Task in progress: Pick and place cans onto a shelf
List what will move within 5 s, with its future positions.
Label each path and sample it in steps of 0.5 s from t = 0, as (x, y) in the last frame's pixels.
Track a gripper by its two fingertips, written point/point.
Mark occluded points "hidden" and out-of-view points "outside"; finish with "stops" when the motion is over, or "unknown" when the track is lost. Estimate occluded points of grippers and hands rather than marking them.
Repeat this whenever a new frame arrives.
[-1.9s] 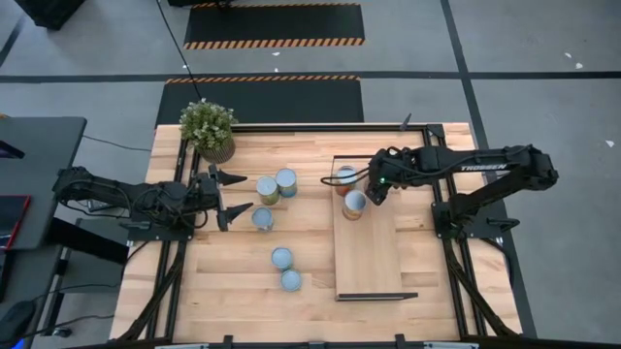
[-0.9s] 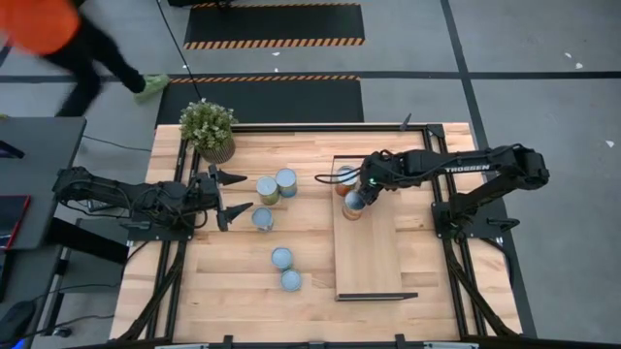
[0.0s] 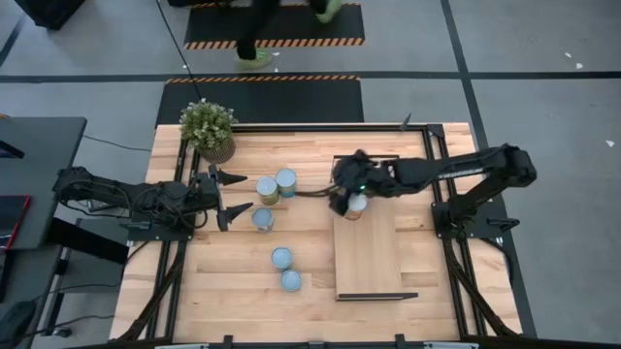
light blue can: (286, 182) (286, 182) (286, 182) (286, 182) (286, 182) (287, 184) (294, 193) hidden hidden hidden (355, 231)
robot's right gripper: (323, 190)/(334, 168) (291, 195)/(296, 171) (277, 186)/(279, 161) (277, 188)/(278, 164) (281, 191)/(282, 167) (284, 193)/(286, 172) (290, 203)/(293, 183) (307, 235)/(308, 212) (335, 242)/(339, 220) (350, 244)/(356, 223) (349, 243)/(357, 219)

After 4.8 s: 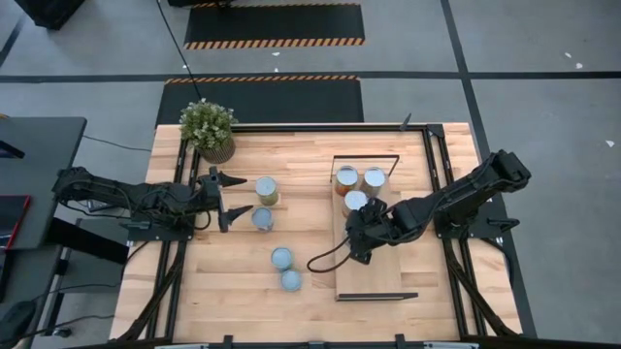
green can: (268, 191) (268, 191) (268, 191) (268, 191) (268, 191) (268, 191) (273, 194) (284, 199) (290, 202) (293, 204) (295, 205)
robot's left gripper: (247, 181)/(253, 205) (247, 181)/(253, 205) (247, 181)/(253, 205) (247, 180)/(253, 205) (236, 171)/(249, 192) (233, 160)/(250, 175) (249, 168)/(262, 185) (265, 170)/(275, 189) (275, 172)/(283, 193) (278, 176)/(284, 197) (279, 176)/(285, 198)
robot's right gripper: (349, 242)/(357, 220) (346, 239)/(354, 215) (347, 238)/(353, 212) (342, 233)/(347, 207) (302, 215)/(308, 189) (288, 206)/(292, 182) (287, 207)/(289, 182) (287, 211)/(290, 185) (294, 208)/(297, 184) (297, 213)/(301, 189) (293, 217)/(295, 193)

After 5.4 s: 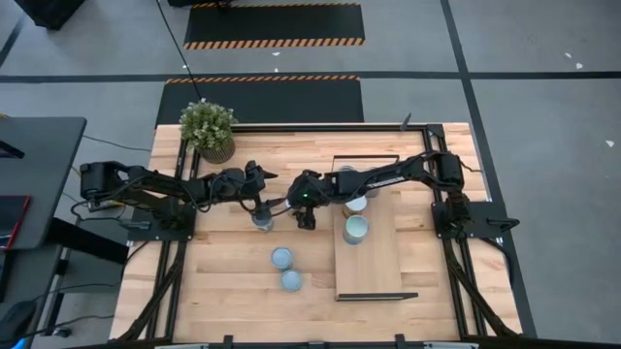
green can: (296, 205) (304, 200) (343, 204) (373, 212) (382, 221) (383, 226) stops
robot's left gripper: (278, 177)/(284, 199) (277, 177)/(283, 198) (277, 177)/(283, 199) (283, 181)/(288, 202) (286, 180)/(291, 201) (285, 178)/(291, 199) (286, 176)/(291, 198) (283, 176)/(288, 198) (275, 186)/(277, 209) (260, 196)/(263, 218) (247, 202)/(249, 223)
robot's right gripper: (293, 213)/(295, 193) (300, 210)/(302, 188) (332, 221)/(335, 198) (366, 226)/(374, 204) (381, 231)/(391, 211) (376, 234)/(387, 216) (372, 236)/(384, 216) (371, 224)/(383, 202) (329, 220)/(338, 193) (301, 227)/(304, 201) (297, 224)/(298, 198)

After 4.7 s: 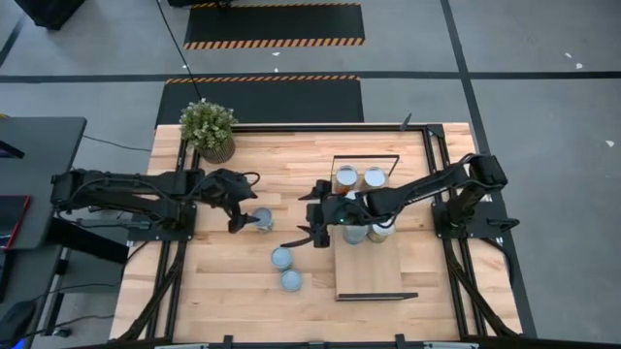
short blue-grey can: (263, 220) (263, 220) (263, 220) (265, 220) (278, 220) (306, 234) (332, 257) (345, 265) (350, 266) (355, 261) (356, 259)
robot's left gripper: (258, 198)/(260, 220) (246, 204)/(249, 225) (252, 208)/(255, 231) (262, 211)/(265, 231) (274, 211)/(275, 227) (308, 223)/(307, 241) (337, 246)/(334, 264) (351, 257)/(345, 277) (352, 255)/(344, 278) (351, 243)/(345, 267) (340, 245)/(332, 268)
robot's right gripper: (298, 225)/(300, 198) (297, 224)/(298, 198) (297, 224)/(298, 198) (298, 224)/(299, 199) (321, 217)/(324, 190) (350, 207)/(360, 180) (357, 211)/(367, 184) (356, 212)/(366, 185) (355, 212)/(365, 185) (354, 213)/(364, 186) (350, 226)/(355, 198)

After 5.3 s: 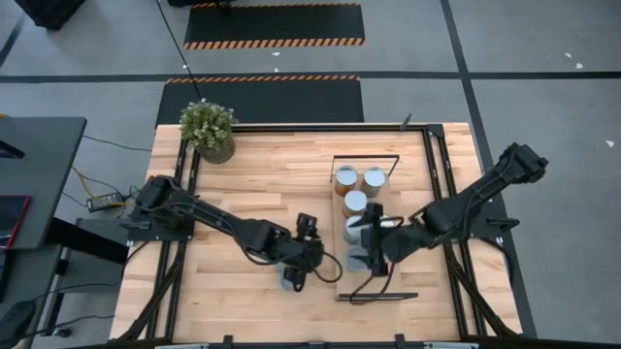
short blue-grey can: (281, 259) (281, 259) (281, 259) (281, 259) (281, 259) (282, 259) (283, 259) (295, 255) (303, 256) (306, 254) (309, 252)
robot's left gripper: (320, 237)/(316, 257) (300, 226)/(298, 243) (283, 208)/(284, 225) (279, 204)/(280, 222) (268, 233)/(265, 250) (264, 239)/(261, 261) (276, 248)/(273, 269) (288, 247)/(286, 263) (297, 249)/(295, 264) (301, 246)/(298, 264) (300, 235)/(296, 251)
robot's right gripper: (351, 255)/(349, 227) (355, 262)/(352, 235) (356, 259)/(351, 233) (355, 250)/(351, 225) (348, 248)/(346, 221) (343, 244)/(341, 216) (341, 242)/(340, 215) (340, 243)/(339, 216) (338, 247)/(337, 219) (330, 246)/(329, 218) (332, 237)/(333, 210)

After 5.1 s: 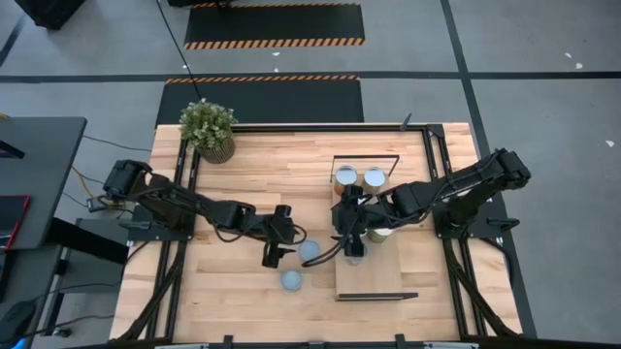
robot's left gripper: (299, 235)/(296, 252) (292, 250)/(287, 264) (292, 241)/(289, 255) (293, 234)/(289, 248) (293, 234)/(289, 248) (294, 233)/(290, 247) (295, 233)/(291, 247) (294, 239)/(289, 253) (294, 249)/(290, 263) (296, 247)/(295, 260) (305, 243)/(305, 256)
robot's right gripper: (332, 237)/(332, 210) (330, 236)/(331, 209) (347, 224)/(350, 197) (342, 227)/(345, 200) (345, 248)/(336, 221) (348, 254)/(337, 228) (352, 258)/(340, 233) (356, 261)/(339, 239) (373, 259)/(351, 245) (372, 249)/(348, 246) (370, 259)/(346, 252)

